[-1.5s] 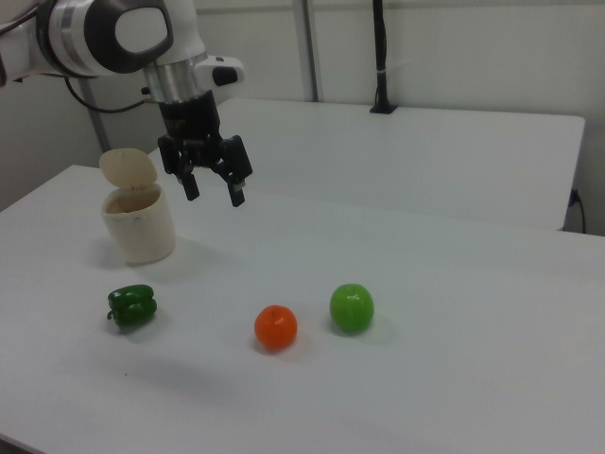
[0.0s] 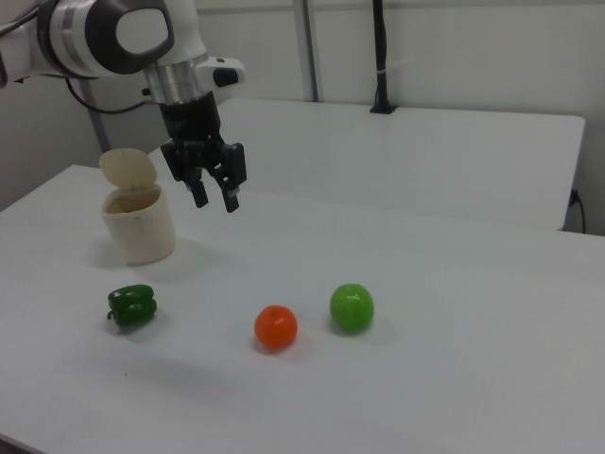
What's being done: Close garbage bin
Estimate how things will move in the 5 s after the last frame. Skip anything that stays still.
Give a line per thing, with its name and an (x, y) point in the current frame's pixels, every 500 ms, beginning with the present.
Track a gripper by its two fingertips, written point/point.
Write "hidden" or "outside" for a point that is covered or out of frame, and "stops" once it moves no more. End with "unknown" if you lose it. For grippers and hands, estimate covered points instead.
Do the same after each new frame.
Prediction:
cream garbage bin lid: (129, 168) (129, 168) (129, 168) (129, 168) (129, 168) (129, 168) (129, 168) (129, 173) (129, 180) (130, 186) (131, 191)
gripper: (235, 208)/(206, 205) (222, 210)/(221, 210) (222, 197)/(221, 197) (193, 162)/(192, 162) (163, 142)/(162, 142) (128, 137)/(128, 137) (122, 143)/(122, 143) (125, 153)/(125, 153) (131, 173)/(130, 173) (131, 190)/(131, 190) (131, 195)/(131, 195)

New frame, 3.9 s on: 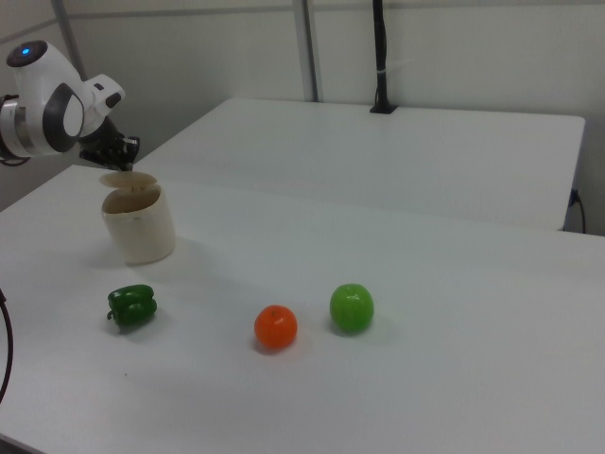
cream garbage bin lid: (129, 180) (130, 185) (131, 191) (132, 195) stops
gripper: (130, 171)/(130, 171) (131, 189)/(131, 189) (131, 195)/(131, 195) (132, 198)/(131, 198) (132, 205)/(131, 206) (132, 207)/(132, 207) (132, 205)/(132, 205) (129, 178)/(129, 178) (181, 191)/(181, 191) (213, 206)/(212, 206) (223, 212)/(206, 209)

